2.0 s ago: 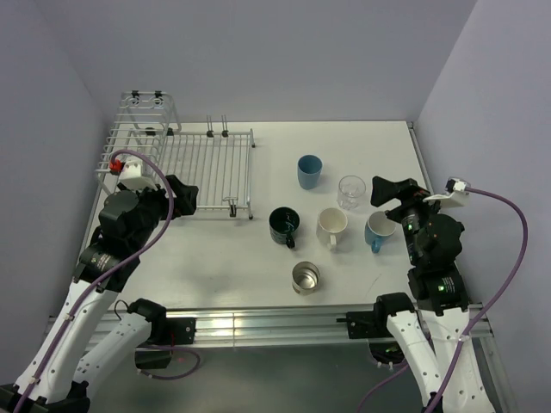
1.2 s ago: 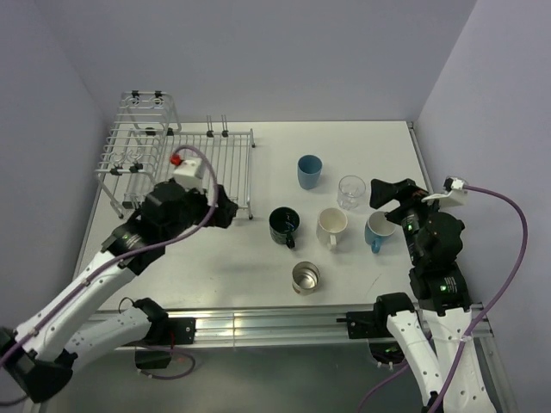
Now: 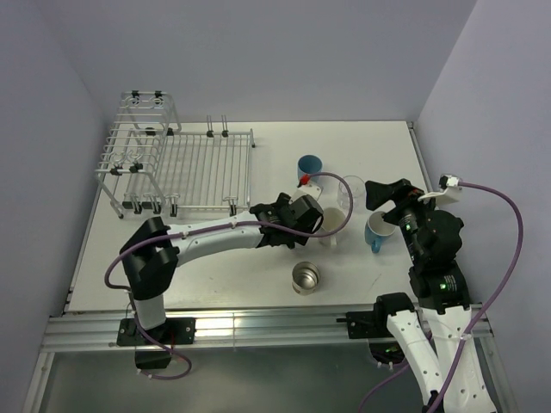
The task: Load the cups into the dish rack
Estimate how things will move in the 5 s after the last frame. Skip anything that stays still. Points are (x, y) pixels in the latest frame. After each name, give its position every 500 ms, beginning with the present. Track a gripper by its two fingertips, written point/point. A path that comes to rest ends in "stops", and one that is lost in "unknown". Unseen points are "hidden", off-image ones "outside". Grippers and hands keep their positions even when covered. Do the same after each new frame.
dark green mug: (284, 226) (284, 226) (282, 220) (239, 157) (255, 182) (257, 178) (257, 182) stops
robot's left gripper: (281, 220)/(301, 231) (290, 228)/(295, 231) (290, 221)/(291, 222) (241, 153)/(242, 153) (251, 175)/(251, 175) (245, 172)/(244, 172) stops
robot's right gripper: (369, 181)/(393, 192) (370, 181)/(394, 192) (366, 182)/(391, 192) (338, 176)/(356, 180) (293, 180)/(298, 182) (289, 178)/(293, 180) (291, 175)/(291, 176) (278, 179)/(279, 179) (267, 181)/(273, 179) (263, 184)/(269, 181) (261, 184)/(266, 183)

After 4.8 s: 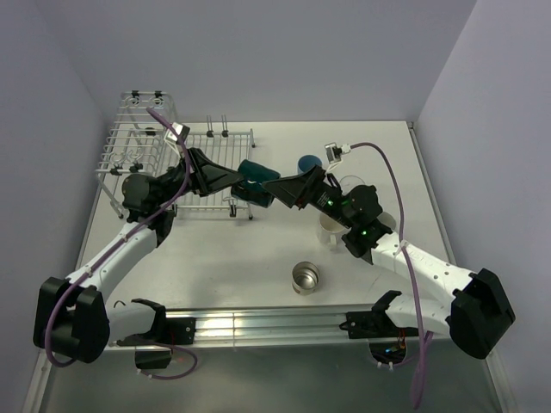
dark green mug: (256, 183) (253, 188) (254, 191) (247, 166) (233, 141) (230, 157) (232, 169) (233, 175) (229, 181) (226, 184) (223, 186)
robot's left gripper: (244, 175)/(244, 175) (245, 174)/(244, 175) (243, 171)/(244, 172) (216, 146)/(225, 143) (170, 139)/(186, 135) (169, 153)/(187, 150) (174, 161)/(191, 158) (176, 162)/(193, 158) stops
robot's right gripper: (262, 183)/(267, 182) (259, 186)/(265, 187) (260, 189)/(267, 190) (260, 187)/(272, 189) (219, 109)/(246, 110) (222, 160)/(248, 155) (222, 169)/(246, 161) (220, 178)/(245, 169) (216, 184)/(240, 173) (213, 186)/(236, 174) (209, 186)/(233, 172)

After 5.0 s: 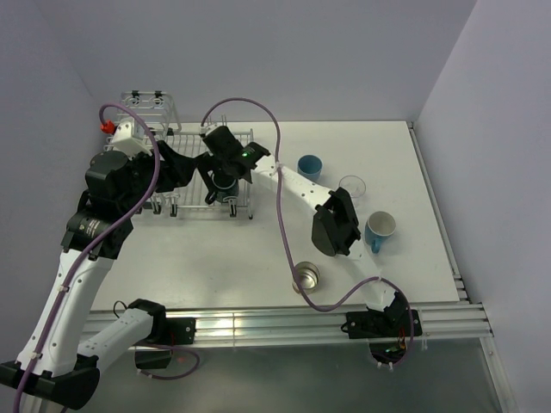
dark green mug: (223, 186) (223, 186) (223, 186) (223, 186) hidden hidden hidden (198, 167) (192, 153) (194, 146) (195, 145)
robot's left gripper: (176, 163)/(196, 160) (175, 163)/(195, 160) (184, 165)/(203, 161) (225, 186)/(239, 183) (236, 187)/(247, 185) (235, 187)/(246, 185) (220, 187)/(231, 184) (206, 181)/(217, 177) (196, 170)/(206, 166) (194, 161)/(205, 156) (191, 160)/(206, 153)
robot's right gripper: (209, 185)/(233, 172) (207, 181)/(231, 168) (229, 145)/(259, 138) (286, 158)/(318, 159) (291, 169)/(321, 170) (289, 174)/(319, 174) (288, 175)/(318, 174) (288, 175)/(318, 174) (290, 179)/(319, 178) (290, 179)/(320, 178) (297, 175)/(328, 174)

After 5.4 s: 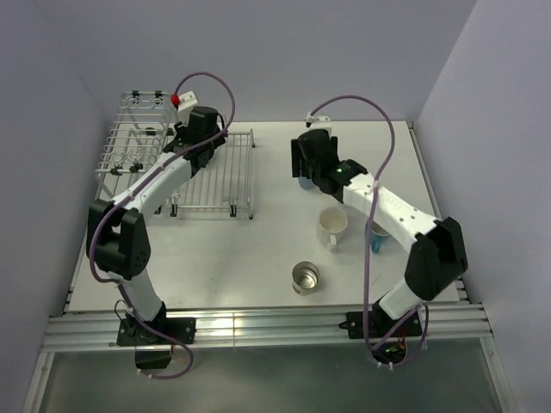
blue tumbler: (309, 172) (309, 172) (309, 172) (306, 166) (292, 146) (281, 169) (279, 165) stops
robot's left gripper: (197, 143)/(213, 135) (190, 136)/(209, 128) (185, 150)/(205, 142) (194, 165)/(216, 157) (212, 170)/(231, 162) (234, 165)/(245, 161) (245, 164)/(252, 162) (251, 167)/(252, 164) (252, 167)/(251, 165) (255, 167)/(254, 164) (263, 168)/(263, 165)
robot's right gripper: (299, 165)/(323, 163) (293, 164)/(307, 162) (294, 174)/(302, 172) (296, 168)/(296, 168) (294, 144)/(294, 144) (286, 167)/(286, 167) (290, 160)/(290, 160) stops

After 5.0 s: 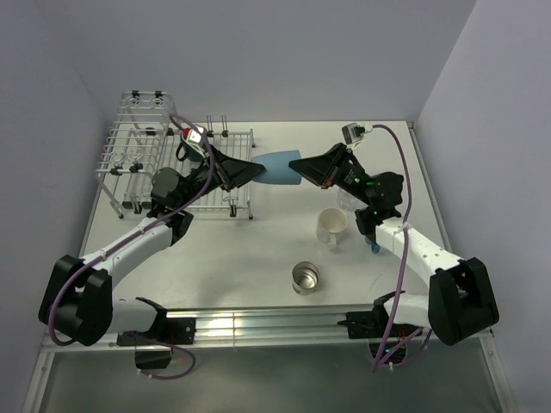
blue tumbler: (276, 168) (276, 168) (275, 166) (268, 163) (245, 142) (225, 114) (229, 130) (222, 133) (223, 140) stops
robot's left gripper: (263, 168)/(263, 165) (267, 169)/(268, 166) (266, 165)/(269, 163) (261, 167)/(269, 164) (227, 145)/(239, 140) (207, 127)/(228, 120) (216, 129)/(237, 127) (209, 131)/(230, 129) (212, 138)/(232, 137) (211, 140)/(232, 139) (208, 145)/(235, 143)
robot's right gripper: (290, 162)/(290, 162) (289, 163)/(289, 163) (288, 160)/(288, 160) (282, 162)/(281, 165) (296, 158)/(298, 162) (314, 170)/(325, 174) (317, 180)/(331, 183) (316, 181)/(330, 184) stops

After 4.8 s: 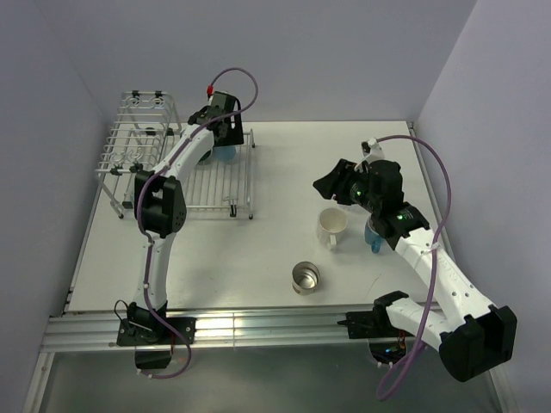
white mug: (331, 227) (331, 227) (331, 227) (331, 227) (319, 218) (306, 209) (293, 199) (295, 190) (295, 187) (296, 185) (298, 182)
robot's left gripper: (208, 145)/(235, 143) (206, 134)/(234, 131) (197, 114)/(228, 109) (199, 114)/(232, 108) (203, 131)/(235, 126) (216, 149)/(242, 144) (254, 171)/(263, 168) (265, 175)/(272, 173) (281, 181)/(282, 180) (287, 184)/(285, 183) (289, 184)/(289, 183)
robot's right gripper: (314, 183)/(328, 186) (317, 183)/(332, 185) (318, 208)/(332, 208) (318, 224)/(332, 223) (322, 224)/(322, 224) (306, 193)/(307, 193) (296, 190)/(297, 190) (306, 180)/(306, 180) stops

